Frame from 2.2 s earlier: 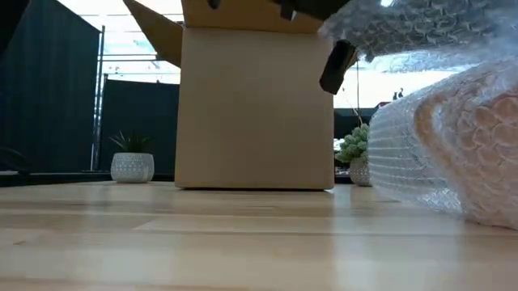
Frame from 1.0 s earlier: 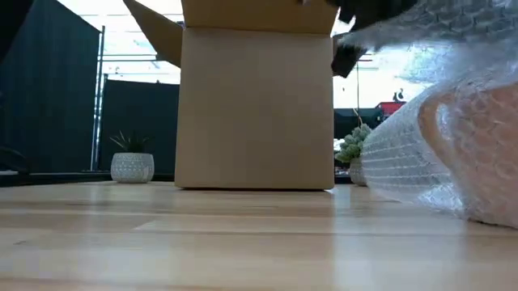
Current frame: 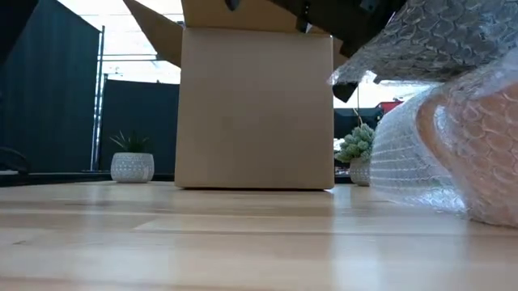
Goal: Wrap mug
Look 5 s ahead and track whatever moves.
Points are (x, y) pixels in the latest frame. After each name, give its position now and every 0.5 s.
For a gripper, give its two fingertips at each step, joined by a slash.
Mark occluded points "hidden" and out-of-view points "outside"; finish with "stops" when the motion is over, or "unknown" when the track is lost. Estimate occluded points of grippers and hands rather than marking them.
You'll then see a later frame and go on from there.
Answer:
bubble wrap sheet: (456, 117) (456, 115) (445, 120) (450, 127) (456, 128) (458, 131) (455, 137) (453, 141) (456, 138) (461, 134) (466, 137)
left gripper: (508, 55)/(492, 63) (504, 47)/(483, 53) (431, 50)/(421, 53) (379, 89)/(370, 94) (448, 61)/(437, 66) (507, 20)/(492, 24) (512, 53)/(497, 58) (515, 72)/(501, 78) (516, 52)/(502, 59) outside (463, 70)/(448, 78)
right gripper: outside outside (441, 85)/(449, 91) (435, 88)/(443, 93) (434, 91)/(442, 97) (438, 93)/(446, 99) (442, 95)/(451, 100) (447, 95)/(455, 101) (452, 92)/(461, 98) (455, 86)/(463, 91) (455, 86)/(463, 91)

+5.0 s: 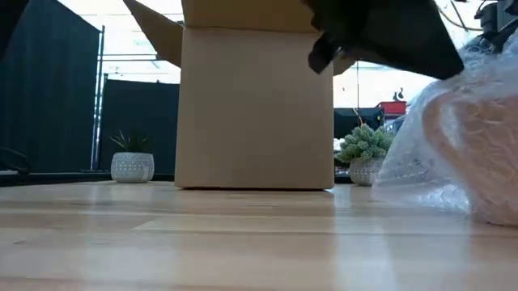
orange mug: (491, 157) (491, 157) (494, 154) (501, 154) (500, 156) (499, 157) (508, 150) (516, 139) (516, 139) (516, 137) (516, 134)
bubble wrap sheet: (466, 137) (466, 136) (469, 135) (469, 134) (466, 137) (464, 143) (470, 147) (476, 149) (474, 149) (476, 147) (479, 140)
left gripper: (463, 70)/(448, 78) outside (513, 65)/(498, 71) outside outside outside outside outside outside outside outside

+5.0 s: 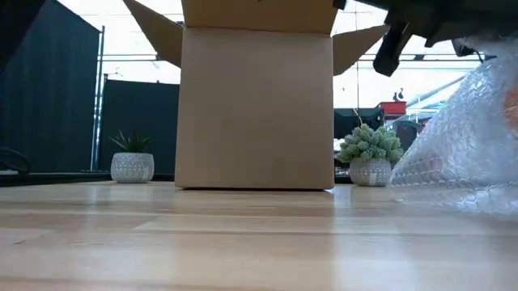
bubble wrap sheet: (479, 140) (476, 129) (468, 135) (464, 142) (467, 143) (469, 144) (472, 145) (474, 145) (477, 145) (476, 145) (485, 149)

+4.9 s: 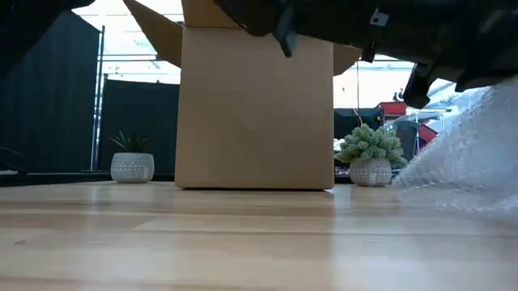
bubble wrap sheet: (483, 150) (491, 145) (491, 148) (495, 151) (491, 152) (491, 152) (491, 152) (491, 151) (496, 150) (504, 151) (508, 152)

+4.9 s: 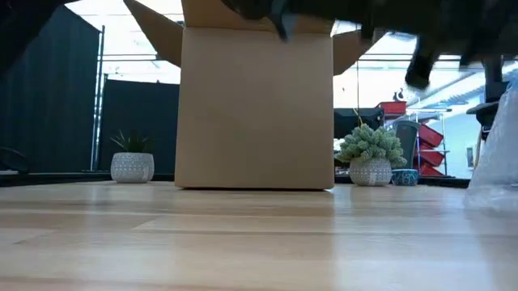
orange mug: hidden hidden hidden hidden hidden hidden hidden hidden hidden (512, 141) (478, 145)
bubble wrap sheet: (507, 151) (508, 154) (508, 157) (510, 159) (513, 161) (515, 163) hidden (512, 162) (510, 161) (495, 149) (460, 132)

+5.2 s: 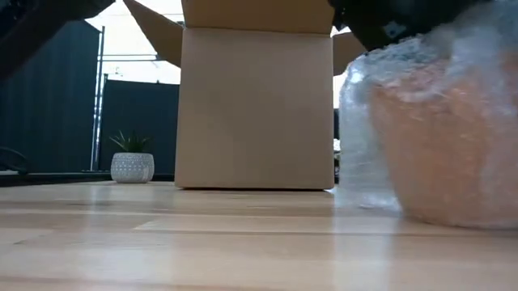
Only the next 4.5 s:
orange mug: (455, 147) (447, 144) (442, 144) (441, 145) (441, 145) (446, 146) (459, 147) stops
bubble wrap sheet: (444, 125) (435, 124) (430, 124) (429, 125) (430, 126) (439, 128) (448, 129) stops
left gripper: (494, 101)/(474, 109) (479, 92)/(456, 100) (465, 85)/(439, 94) (449, 72)/(424, 81) (427, 61)/(408, 69) (457, 91)/(433, 99) (471, 93)/(447, 101) stops
right gripper: outside (495, 158)/(512, 166) (495, 158)/(511, 166) (494, 158)/(510, 166) (494, 158)/(510, 166) (495, 158)/(512, 166) (486, 145)/(506, 152) (482, 137)/(502, 144) (479, 129)/(499, 136) (478, 125)/(498, 132)

